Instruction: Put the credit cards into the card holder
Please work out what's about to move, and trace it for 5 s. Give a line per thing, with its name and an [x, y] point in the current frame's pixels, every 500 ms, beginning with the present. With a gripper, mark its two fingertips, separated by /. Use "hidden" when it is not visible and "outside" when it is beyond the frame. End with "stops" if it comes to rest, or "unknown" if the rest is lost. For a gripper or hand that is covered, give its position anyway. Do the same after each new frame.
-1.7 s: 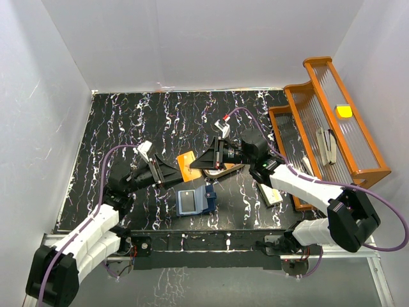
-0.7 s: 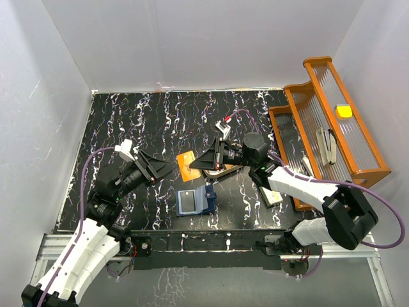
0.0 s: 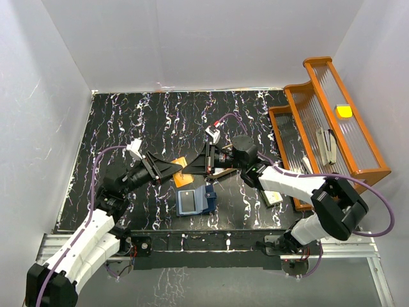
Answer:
orange credit card: [182, 172] [183, 173] [183, 173] [183, 172] [183, 170] [185, 173] [186, 176] [187, 179] [186, 185] [186, 193] [188, 197]
orange credit card: [182, 172] [183, 173] [184, 173] [184, 172] [184, 169] [187, 170] [191, 171] [195, 171] [200, 173] [204, 181] [211, 191]
robot's left gripper: [180, 169]/[182, 166] [180, 171]/[182, 170] [181, 173]/[182, 172] [181, 175]/[183, 172] [183, 168]/[183, 168] [186, 174]/[186, 173] [186, 177]/[187, 176] [187, 177]/[187, 177] [184, 184]/[184, 184] [184, 194]/[184, 193] [187, 197]/[187, 196]
robot's right gripper: [182, 170]/[182, 170] [182, 171]/[182, 171] [184, 171]/[185, 172] [185, 171]/[186, 171] [185, 165]/[185, 166] [190, 172]/[190, 172] [195, 173]/[195, 173] [198, 171]/[198, 171] [204, 169]/[205, 169] [205, 181]/[206, 181] [213, 191]/[214, 191]

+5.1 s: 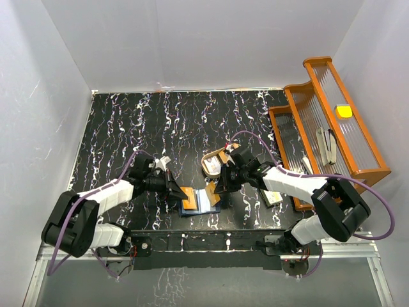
orange credit card: [189, 198] [190, 196] [194, 201] [195, 200] [197, 199] [198, 200] stops
robot's left gripper: [187, 197]/[187, 197] [189, 196]/[189, 195] [192, 202]/[193, 202] [194, 201]/[194, 200] [195, 198]/[196, 198] [197, 200]/[198, 200] stops

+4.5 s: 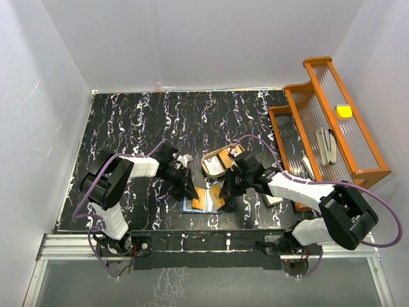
robot's right gripper: [219, 195]/[221, 195] [220, 195]/[221, 195] [221, 192]/[222, 192] [224, 195]/[225, 195] [224, 195]/[225, 195] [224, 195]/[225, 195] [226, 195]/[227, 195] stops

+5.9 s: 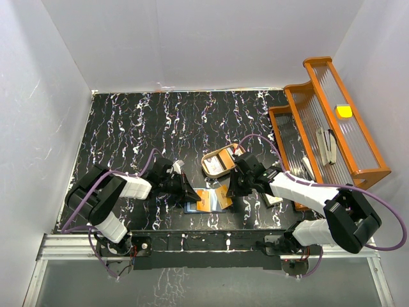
orange credit card: [224, 197] [225, 193] [225, 196] [224, 198] [224, 198] [224, 198] [225, 195] [226, 195] [227, 196] [227, 196] [227, 187]

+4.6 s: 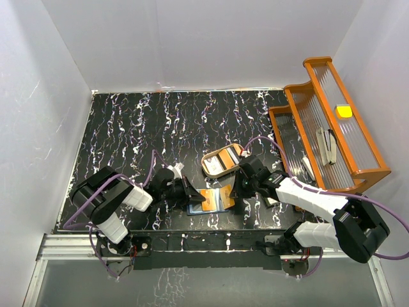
orange credit card: [208, 200] [208, 199] [202, 197] [196, 197] [189, 197] [185, 196] [187, 195] [192, 195] [197, 194] stops
orange credit card: [227, 196] [229, 187] [232, 193] [229, 195] [226, 197] [224, 198] [223, 198] [222, 198] [222, 198] [217, 197] [204, 194]
blue card holder: [209, 201] [207, 201] [201, 199] [195, 198] [188, 198] [184, 197] [185, 196] [187, 196] [190, 196] stops
robot's left gripper: [204, 199]/[205, 199] [204, 198]/[207, 196] [197, 194]/[203, 191] [190, 193]/[200, 189] [183, 193]/[195, 189] [175, 190]/[191, 186] [175, 193]/[191, 188] [184, 194]/[198, 187] [189, 192]/[201, 185] [176, 187]/[189, 179] [171, 187]/[181, 177]
robot's right gripper: [231, 195]/[232, 196] [230, 183]/[232, 183] [234, 191]/[235, 191] [231, 194]/[232, 194] [228, 196]/[229, 196] [226, 197]/[227, 197] [221, 197]/[223, 197] [215, 199]/[217, 199] [217, 200]/[218, 200] [220, 193]/[221, 193] [201, 187]/[202, 187]

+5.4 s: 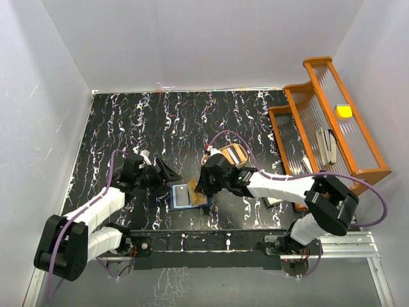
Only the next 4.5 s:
orange credit card: [193, 191] [196, 193] [196, 193] [196, 193] [194, 193] [195, 193] [195, 194] [194, 193] [194, 193] [202, 187]
robot's left gripper: [171, 187]/[180, 177] [172, 188]/[182, 178] [174, 190]/[184, 179] [173, 191]/[183, 180] [173, 190]/[182, 180] [173, 190]/[183, 180] [176, 188]/[185, 178] [179, 188]/[186, 177] [182, 185]/[188, 174] [183, 188]/[189, 176]
robot's right gripper: [195, 190]/[196, 190] [198, 193]/[199, 193] [198, 193]/[199, 193] [198, 192]/[199, 192] [196, 192]/[197, 192] [196, 195]/[197, 195] [196, 195]/[197, 195] [194, 193]/[195, 193] [193, 193]/[194, 193] [205, 188]/[206, 188]

